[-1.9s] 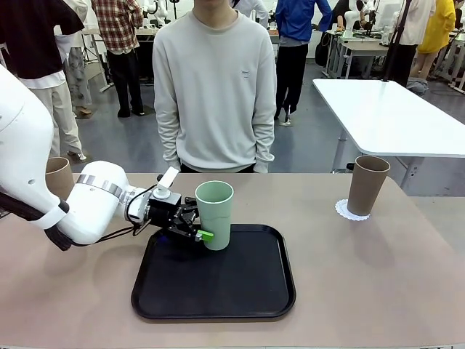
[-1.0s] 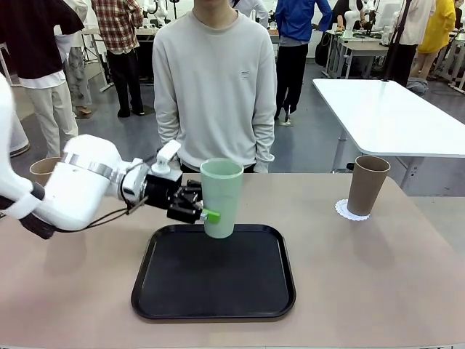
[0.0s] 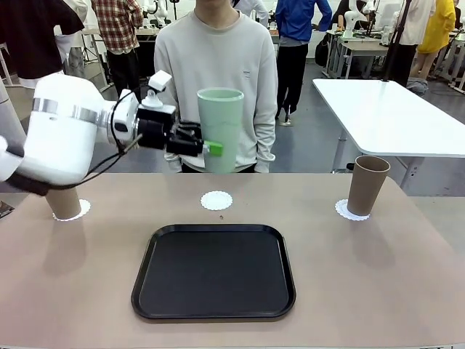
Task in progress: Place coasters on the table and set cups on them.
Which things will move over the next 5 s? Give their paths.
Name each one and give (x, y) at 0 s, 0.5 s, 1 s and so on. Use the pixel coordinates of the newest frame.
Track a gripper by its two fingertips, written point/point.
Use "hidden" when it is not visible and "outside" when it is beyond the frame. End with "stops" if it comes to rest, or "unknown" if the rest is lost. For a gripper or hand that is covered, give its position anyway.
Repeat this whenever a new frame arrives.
green cup: (220, 129) (216, 124) (210, 144) (207, 153) (206, 156) (210, 164) (212, 169) (214, 175) stops
robot's left gripper: (224, 153)/(227, 140) (221, 139)/(220, 130) (213, 166)/(217, 154) (208, 173)/(214, 159) (208, 173)/(214, 160) (213, 182)/(218, 169) (214, 185)/(218, 172) (215, 191)/(218, 178) (216, 190)/(220, 178) (215, 193)/(220, 179) (214, 194)/(219, 179)

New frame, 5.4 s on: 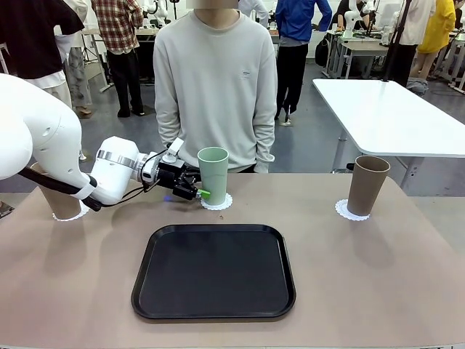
robot's left gripper: (211, 196)/(216, 182) (203, 198)/(208, 183) (165, 175)/(170, 157) (137, 179)/(133, 158) (147, 171)/(136, 152) (146, 171)/(136, 152) (145, 162)/(130, 146) (48, 163)/(5, 149) (39, 122)/(13, 129) outside outside

